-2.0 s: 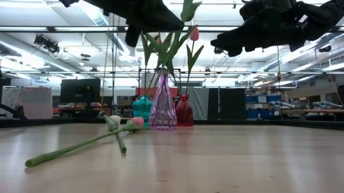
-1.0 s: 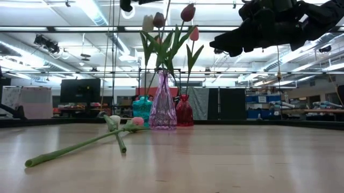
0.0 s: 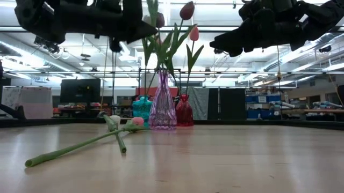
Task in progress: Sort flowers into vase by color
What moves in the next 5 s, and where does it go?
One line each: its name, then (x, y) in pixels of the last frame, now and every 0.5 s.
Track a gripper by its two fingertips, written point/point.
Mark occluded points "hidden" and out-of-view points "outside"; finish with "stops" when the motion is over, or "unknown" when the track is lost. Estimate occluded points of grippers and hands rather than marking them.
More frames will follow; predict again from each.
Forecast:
dark red tulip: (156, 35) (156, 46) (155, 54) (154, 56) (154, 56) (154, 56) (163, 55) (189, 54) (204, 55) stops
pink tulip: (96, 139) (96, 139) (96, 139) (96, 139) (96, 139) (96, 139) (98, 138) (95, 119) (94, 82) (110, 46) (138, 8)
white tulip: (116, 132) (116, 132) (116, 132) (116, 132) (118, 132) (123, 134) (124, 134) (119, 133) (111, 130) stops
purple glass vase: (163, 104) (163, 104) (163, 104) (163, 104) (163, 104) (163, 104) (170, 104) (193, 104) (207, 105) stops
dark red tulip: (171, 55) (171, 55) (172, 56) (172, 56) (172, 56) (172, 56) (178, 58) (200, 58) (216, 53) stops
dark red tulip: (162, 62) (162, 62) (162, 62) (162, 62) (162, 62) (162, 62) (168, 61) (187, 60) (202, 63) stops
robot's left gripper: (156, 31)/(156, 30) (154, 50)/(158, 47) (147, 54)/(151, 51) (129, 87)/(135, 80) (124, 111)/(127, 108) (117, 130)/(128, 125) (118, 139)/(123, 137) (112, 114)/(112, 114) (109, 75)/(110, 75) (125, 37)/(125, 37) outside
robot's right gripper: (215, 40)/(210, 45) (215, 41)/(210, 45) (214, 46)/(211, 50) (214, 46)/(211, 50) (214, 44)/(210, 47) (214, 43)/(210, 46) (214, 43)/(210, 46) (214, 43)/(210, 47) (213, 49)/(210, 52) (223, 55)/(221, 58) (238, 61)/(232, 68)

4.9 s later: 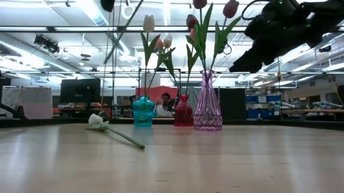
pink tulip: (138, 8) hidden (196, 29) (206, 33) (217, 35) (247, 35) (240, 41) (216, 50) (201, 51) (194, 61) (191, 73)
robot's left gripper: outside outside (199, 2)/(199, 2) (211, 2)/(211, 2) (209, 10)/(212, 7) (187, 8)/(190, 3) (151, 24)/(153, 21) (130, 38)/(131, 34) stops
robot's right gripper: (233, 66)/(230, 71) (226, 22)/(219, 34) (215, 16)/(210, 28) (198, 21)/(196, 29) (200, 25)/(200, 25) (245, 43)/(244, 43) (236, 47)/(236, 47) (210, 52)/(210, 52) (192, 47)/(192, 48) (186, 63)/(186, 63) (184, 70)/(184, 72)

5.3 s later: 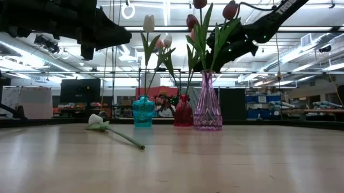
white tulip: (111, 130) (111, 130) (111, 130) (111, 130) (111, 130) (111, 130) (112, 132) (103, 134) (92, 116) (99, 82) (105, 66)
robot's left gripper: (129, 40)/(131, 36) (130, 41)/(131, 37) (105, 97)/(108, 91) (115, 84)/(118, 77) (115, 110)/(118, 107) (104, 128)/(114, 122) (105, 137)/(116, 132) (104, 141)/(105, 140) (80, 130)/(80, 130) (112, 79)/(112, 79) (93, 75)/(93, 75)
robot's right gripper: (192, 67)/(193, 69) (208, 69)/(210, 71) (224, 70)/(227, 72) (224, 70)/(226, 72) (222, 66)/(224, 68) (222, 65)/(223, 67) (221, 60)/(221, 63) stops

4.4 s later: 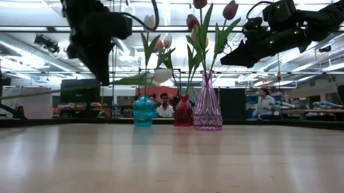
white tulip: (98, 86) (104, 70) (112, 54) (139, 45) (149, 51) (143, 61) (136, 69) (133, 69) stops
robot's left gripper: (107, 85)/(107, 85) (95, 75)/(95, 75) (116, 51)/(116, 51) (141, 33)/(141, 33) (152, 45)/(152, 45) (142, 61)/(142, 61) (139, 73)/(143, 71) (129, 70)/(132, 68) (118, 61)/(119, 57) (104, 54)/(102, 50) (94, 45)/(89, 42)
robot's right gripper: (221, 60)/(221, 63) (221, 62)/(222, 64) (220, 60)/(220, 63) (220, 60)/(220, 62) (220, 63)/(222, 66) (220, 63)/(221, 65) (220, 62)/(221, 64) (236, 54)/(236, 57) (246, 44)/(245, 49) (260, 32)/(257, 37) (266, 32)/(263, 37)

